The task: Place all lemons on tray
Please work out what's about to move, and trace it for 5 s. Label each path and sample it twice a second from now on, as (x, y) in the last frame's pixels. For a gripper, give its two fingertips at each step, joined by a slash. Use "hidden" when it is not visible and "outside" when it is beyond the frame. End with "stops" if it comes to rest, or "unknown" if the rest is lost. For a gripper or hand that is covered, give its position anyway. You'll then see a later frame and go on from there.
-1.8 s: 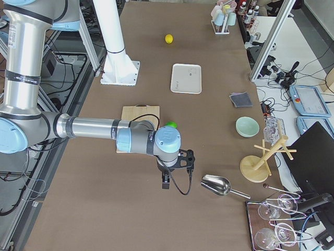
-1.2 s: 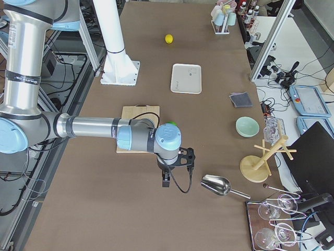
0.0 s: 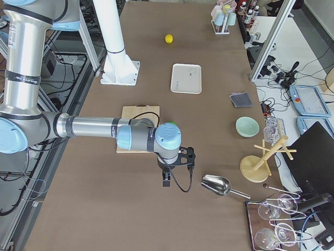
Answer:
robot's left gripper: outside outside outside outside/(194, 0) outside/(195, 1) (196, 5)/(195, 8) (194, 11)/(192, 14) stops
robot's right gripper: (167, 163)/(166, 182) (168, 160)/(168, 179) (177, 147)/(180, 165) (181, 138)/(185, 155) (184, 123)/(188, 138) (181, 115)/(184, 129) (176, 116)/(179, 128) (175, 118)/(178, 130) (174, 118)/(177, 130) (171, 119)/(174, 130) (166, 121)/(169, 133)

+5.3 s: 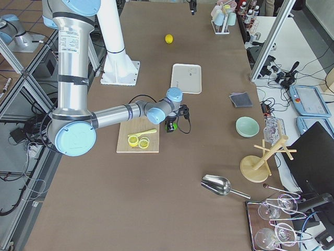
green lime: (172, 125) (175, 119) (178, 112) (181, 105) (185, 99) (188, 93) (190, 87) (190, 86) (190, 84) (189, 84) (189, 81)
robot's left gripper: (194, 13)/(192, 16) (195, 14)/(193, 17) (194, 17)/(192, 20) (192, 24)/(187, 28) (187, 29)/(180, 32) (180, 34)/(172, 36) (177, 35)/(169, 36) (175, 37)/(167, 39) (174, 39)/(165, 40) (173, 40)/(164, 41) (169, 40)/(163, 40)
robot's right gripper: (166, 123)/(168, 132) (167, 121)/(169, 128) (172, 112)/(174, 119) (177, 103)/(178, 110) (181, 95)/(181, 102) (184, 89)/(184, 96) (186, 84)/(186, 91) (186, 82)/(186, 88) (186, 82)/(185, 88) (186, 82)/(185, 88) (186, 78)/(185, 85)

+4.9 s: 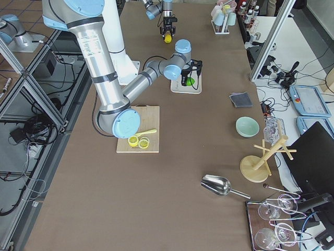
robot's left gripper: (170, 40)/(163, 41) (171, 42)/(165, 42) (181, 46)/(179, 48) (182, 57)/(181, 60) (181, 63)/(181, 67) (182, 65)/(181, 68) (184, 66)/(184, 70) (188, 64)/(187, 69) (198, 48)/(196, 52) (203, 20)/(199, 25) (200, 2)/(198, 7)
robot's right gripper: (186, 79)/(185, 85) (185, 76)/(184, 82) (183, 75)/(182, 81) (182, 77)/(181, 82) (181, 79)/(181, 84) (183, 79)/(183, 84) (187, 75)/(186, 84) (190, 71)/(190, 81) (195, 79)/(197, 89) (198, 89)/(200, 101) (198, 105)/(200, 118)

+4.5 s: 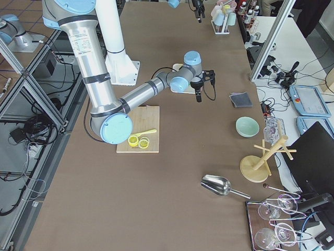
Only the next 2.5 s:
robot's left gripper: (203, 20)/(199, 24) (200, 2)/(198, 7) outside/(191, 1) outside stops
robot's right gripper: (199, 89)/(200, 101) (198, 105)/(200, 118) (183, 138)/(187, 153) (169, 156)/(171, 174) (164, 160)/(164, 179) (163, 157)/(163, 176)

